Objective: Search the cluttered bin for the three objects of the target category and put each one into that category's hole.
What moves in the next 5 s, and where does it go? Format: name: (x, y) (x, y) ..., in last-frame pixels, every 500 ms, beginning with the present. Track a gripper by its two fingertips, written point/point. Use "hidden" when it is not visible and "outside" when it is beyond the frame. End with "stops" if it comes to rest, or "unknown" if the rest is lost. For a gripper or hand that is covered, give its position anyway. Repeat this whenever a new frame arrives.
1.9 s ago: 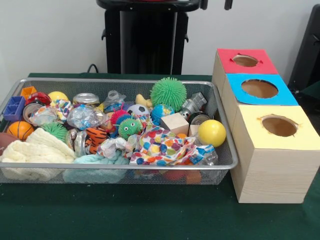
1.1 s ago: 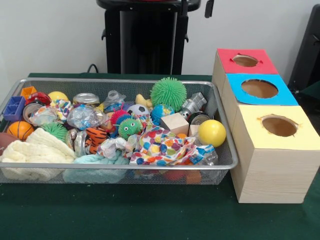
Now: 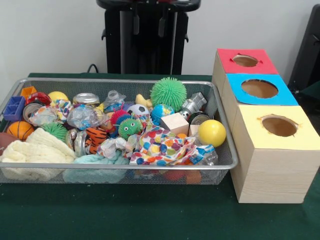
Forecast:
gripper: (156, 35)/(136, 34) (155, 53)/(136, 52) (159, 71)/(139, 72) (163, 88)/(143, 89) (167, 100)/(147, 102) (173, 104)/(154, 108) (171, 106)/(152, 109) (170, 105)/(151, 108) (128, 84)/(107, 84) (77, 82)/(55, 81) (81, 100)/(60, 100)

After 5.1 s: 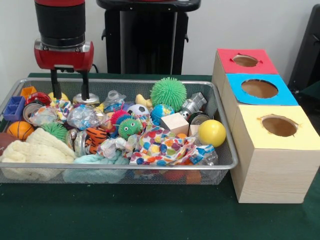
gripper: (81, 100)/(61, 100) (83, 104)/(63, 105) (86, 113)/(67, 114) (88, 118)/(70, 119) (85, 117)/(67, 118) (91, 113)/(71, 113) (110, 115)/(90, 116) (128, 121)/(109, 123) (126, 122)/(107, 124) (121, 123)/(101, 125) (113, 129)/(93, 130)

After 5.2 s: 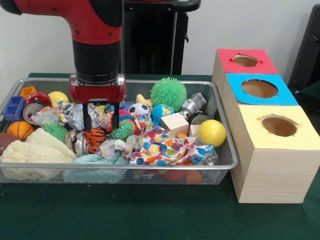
gripper: (110, 131)/(90, 133) (105, 134)/(86, 136) (104, 138)/(85, 140) (108, 145)/(89, 147) (103, 146)/(96, 147) (102, 147)/(102, 147) (112, 146)/(93, 147) (105, 140)/(86, 142) (94, 137)/(75, 138) (92, 137)/(73, 137) (93, 135)/(74, 135)

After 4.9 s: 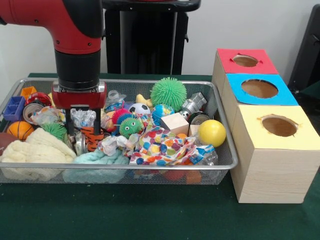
gripper: (93, 135)/(74, 136) (93, 133)/(74, 134) (99, 129)/(80, 130) (109, 127)/(90, 128) (116, 131)/(98, 133) (114, 132)/(96, 134) (106, 132)/(88, 133) (108, 133)/(90, 134) (104, 135)/(101, 136) (102, 137)/(102, 137) (102, 130)/(102, 130)

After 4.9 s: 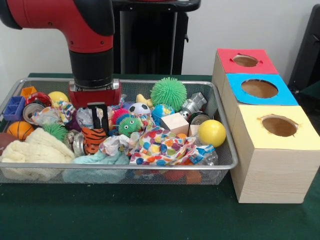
orange striped plush tiger: (94, 142) (97, 122) (103, 101) (121, 75) (151, 50) (179, 34) (207, 20) (216, 18) (216, 28) (222, 39) (229, 40)
gripper: (101, 133)/(101, 133) (104, 113)/(104, 113) (109, 92)/(109, 92) (127, 67)/(127, 67) (154, 43)/(154, 43) (183, 27)/(183, 27) (211, 13)/(211, 13) (222, 10)/(222, 10) (221, 22)/(221, 22) (227, 33)/(227, 33) (237, 33)/(237, 33)

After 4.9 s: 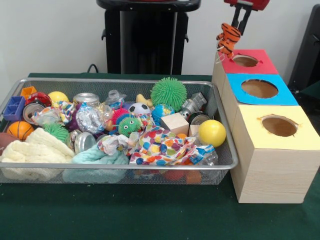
orange striped plush tiger: (229, 40) (232, 39) (230, 40) (230, 40) (233, 40) (245, 36) (258, 34) (256, 42) (249, 50) (249, 51) (252, 48)
gripper: (235, 33)/(235, 33) (238, 32)/(238, 32) (236, 33)/(236, 33) (235, 34)/(235, 34) (240, 34)/(240, 34) (253, 30)/(253, 30) (267, 27)/(267, 27) (262, 37)/(262, 37) (253, 47)/(253, 47) (255, 46)/(255, 46) (257, 42)/(257, 42)

